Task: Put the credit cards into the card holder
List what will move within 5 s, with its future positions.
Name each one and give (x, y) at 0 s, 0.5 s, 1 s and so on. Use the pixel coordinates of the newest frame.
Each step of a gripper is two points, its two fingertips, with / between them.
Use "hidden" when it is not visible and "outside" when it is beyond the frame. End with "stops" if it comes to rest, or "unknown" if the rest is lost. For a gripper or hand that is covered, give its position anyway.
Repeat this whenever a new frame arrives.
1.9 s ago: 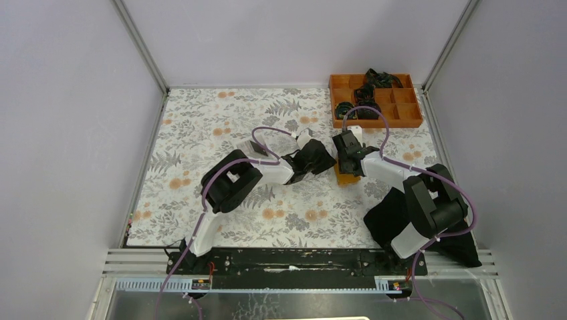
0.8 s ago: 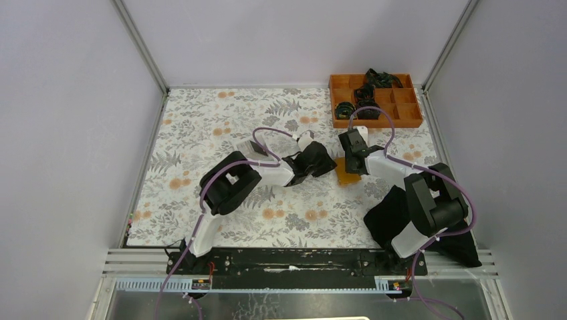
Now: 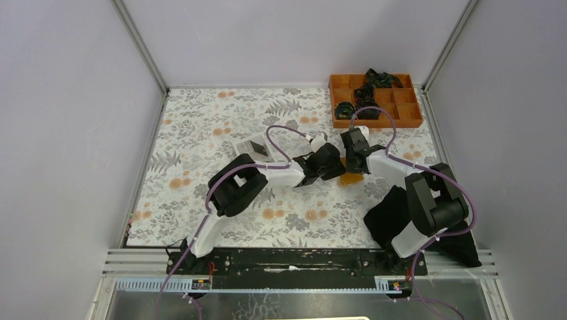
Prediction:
orange card holder: (350, 171) (351, 171) (353, 171) (354, 170) (354, 170) (354, 169) (353, 169) (341, 171) (329, 170) stops
robot's left gripper: (334, 176)/(342, 174) (335, 177)/(342, 174) (336, 177)/(343, 174) (336, 177)/(343, 174) (336, 177)/(343, 174) (334, 176)/(342, 172) (326, 176)/(335, 172) (304, 185)/(314, 181) (295, 191)/(306, 187) (293, 191)/(304, 187) (300, 185)/(312, 181)
robot's right gripper: (354, 168)/(357, 168) (353, 168)/(364, 168) (359, 168)/(364, 168) (363, 166)/(364, 166) (361, 160)/(362, 160) (364, 159)/(370, 160) (370, 164)/(370, 164) (357, 170)/(357, 170) (343, 173)/(343, 173) (339, 168)/(340, 169) (338, 173)/(338, 173)

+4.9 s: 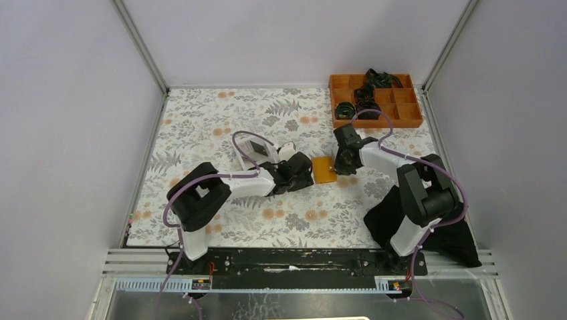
robot's left gripper: (300, 185)/(312, 181) (302, 185)/(313, 181) (313, 181)/(323, 176) stops
robot's right gripper: (338, 172)/(339, 173) (338, 171)/(339, 171) (338, 169)/(348, 170) (341, 139)/(365, 145) (336, 148)/(352, 149) (327, 162)/(342, 161) (325, 168)/(338, 167) (328, 169)/(339, 168) (329, 166)/(337, 165) stops

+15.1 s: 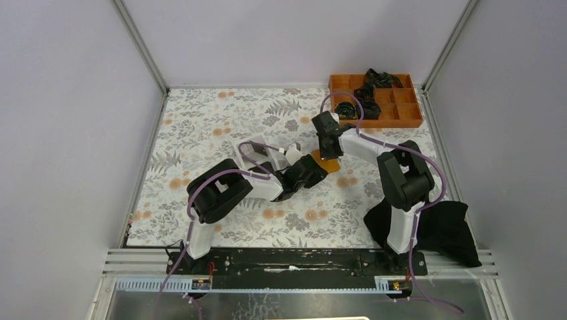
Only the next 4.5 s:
robot's left gripper: (318, 180)/(324, 176) (318, 180)/(324, 176) (309, 174)/(312, 172) (305, 167)/(307, 166) (302, 159)/(303, 158) (309, 157)/(310, 157) (311, 154)/(313, 153) (304, 152)/(310, 150) (276, 138)/(293, 135) (224, 153)/(249, 144)
robot's right gripper: (329, 158)/(329, 158) (330, 156)/(330, 156) (329, 156)/(329, 156) (329, 156)/(329, 156) (330, 155)/(330, 155) (330, 154)/(330, 154) (329, 153)/(333, 154) (334, 149)/(341, 151) (351, 133)/(360, 134) (366, 135)/(379, 138)

